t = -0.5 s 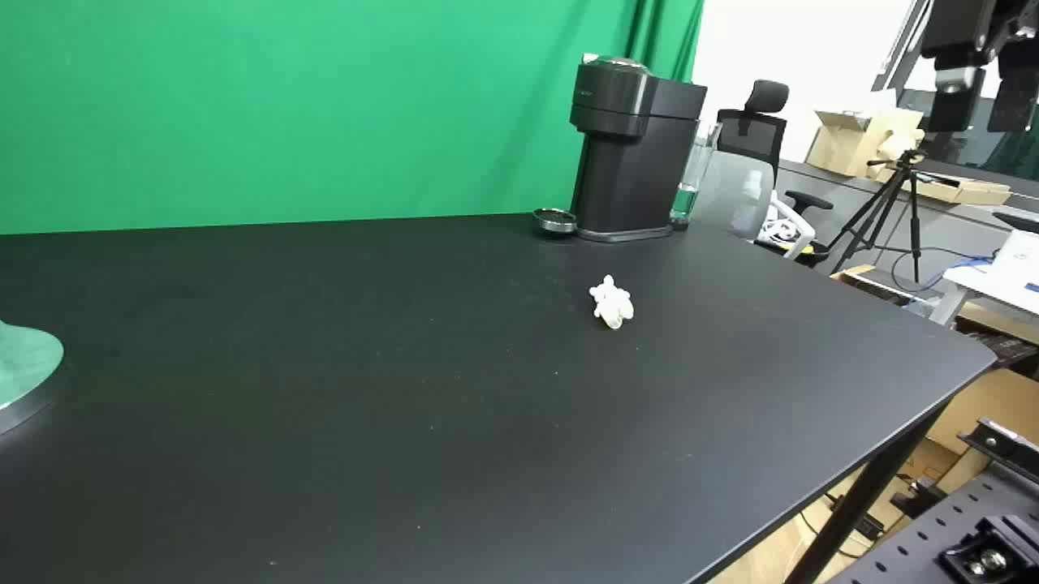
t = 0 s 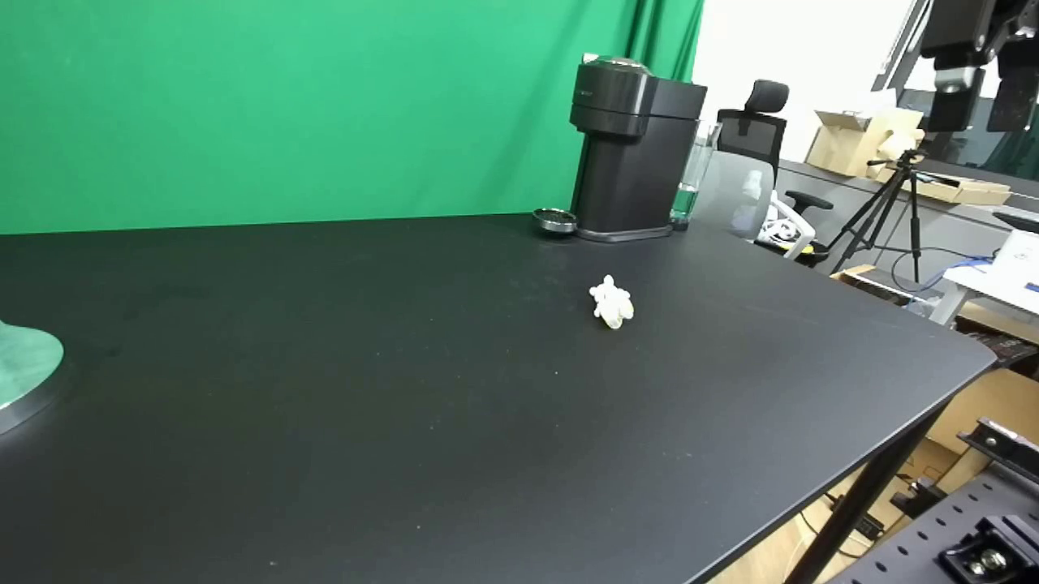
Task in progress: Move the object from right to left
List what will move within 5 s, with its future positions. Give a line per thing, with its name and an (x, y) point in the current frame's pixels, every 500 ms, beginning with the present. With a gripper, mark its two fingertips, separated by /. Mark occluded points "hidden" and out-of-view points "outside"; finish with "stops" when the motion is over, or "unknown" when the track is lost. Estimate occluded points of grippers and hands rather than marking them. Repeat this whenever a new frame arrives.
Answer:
small white plush toy: (610, 302) (610, 302) (610, 302) (610, 302) (610, 302) (610, 302) (611, 302) (613, 303) (615, 303) (591, 293) (550, 276)
black two-finger gripper: (945, 128)/(1007, 128) (850, 128)/(913, 125) (755, 128)/(819, 122) (671, 142)/(736, 134) (637, 174)/(700, 165) (607, 215)/(669, 212) (588, 252)/(645, 251) (593, 275)/(637, 272) (597, 298)/(630, 293) (575, 297)/(601, 292) (534, 282)/(560, 275)

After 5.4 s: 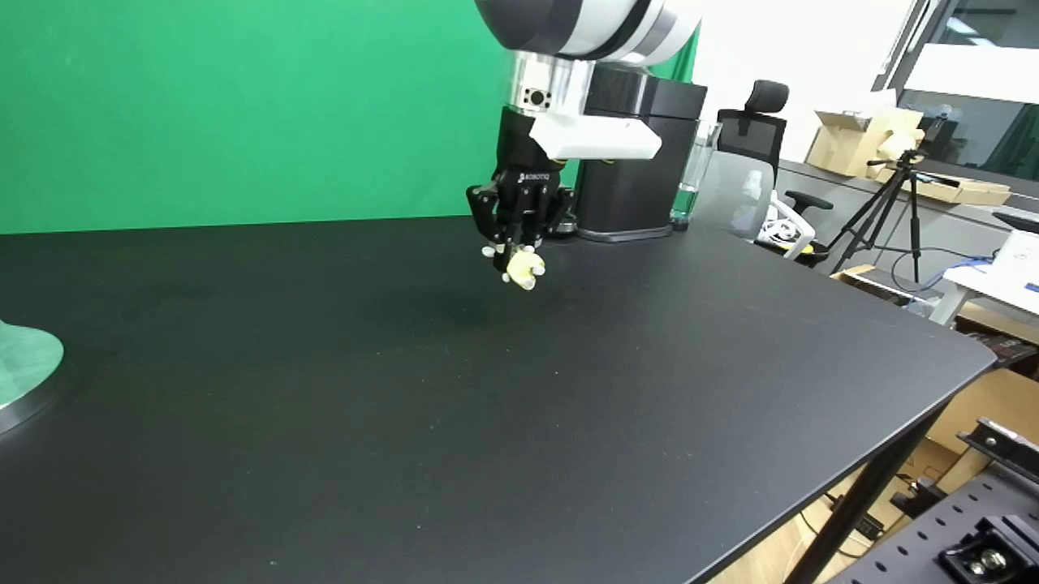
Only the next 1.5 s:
small white plush toy: (518, 263) (492, 314) stops
black two-finger gripper: (502, 269)/(526, 261) (474, 318)/(499, 310) (450, 326)/(499, 309) (435, 306)/(498, 285)

